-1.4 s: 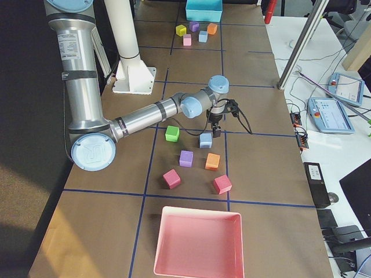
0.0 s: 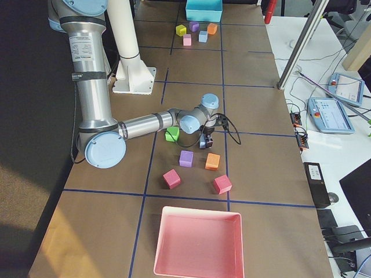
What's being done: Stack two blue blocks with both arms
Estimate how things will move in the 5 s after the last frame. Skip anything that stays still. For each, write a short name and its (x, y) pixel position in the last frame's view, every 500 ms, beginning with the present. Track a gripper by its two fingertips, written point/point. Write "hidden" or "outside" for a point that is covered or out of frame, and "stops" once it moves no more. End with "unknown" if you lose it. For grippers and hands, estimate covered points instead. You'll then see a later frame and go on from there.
light blue block: (205, 141) (206, 123) (204, 95) (202, 81) stops
robot's left gripper: outside outside outside outside outside outside outside (209, 5)/(206, 9) (207, 16)/(205, 21) (206, 26)/(204, 31) (206, 33)/(204, 38)
robot's right gripper: (205, 137)/(208, 148) (209, 118)/(210, 125) (209, 86)/(209, 91) (202, 79)/(202, 84) (202, 74)/(201, 82) (215, 69)/(214, 79) (224, 96)/(229, 108) (205, 141)/(213, 157) (187, 161)/(196, 178) stops

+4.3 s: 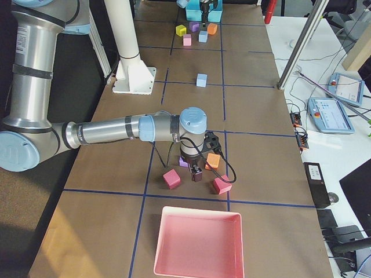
light blue block: (203, 37) (203, 37) (204, 37) (208, 40) (210, 48) (207, 58) (204, 66) (202, 72) stops
robot's left gripper: (207, 22)/(205, 28) (206, 30)/(204, 35) (205, 35)/(203, 40) (206, 38)/(205, 41) (212, 47)/(211, 51) (209, 63)/(208, 68) (204, 70)/(203, 75) (204, 71)/(203, 76) (203, 68)/(202, 77) (210, 55)/(208, 62) (220, 22)/(217, 28)
robot's right gripper: (186, 162)/(195, 179) (186, 162)/(195, 180) (186, 162)/(194, 180) (185, 163)/(194, 180) (184, 163)/(192, 181) (184, 163)/(192, 181) (184, 164)/(191, 182) (184, 164)/(191, 183) (183, 165)/(191, 183) (184, 165)/(191, 183) (182, 168)/(188, 187)

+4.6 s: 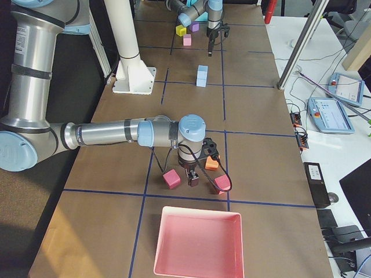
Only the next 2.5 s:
robot's left gripper: (211, 51)/(210, 58) (220, 17)/(217, 22) outside outside stops

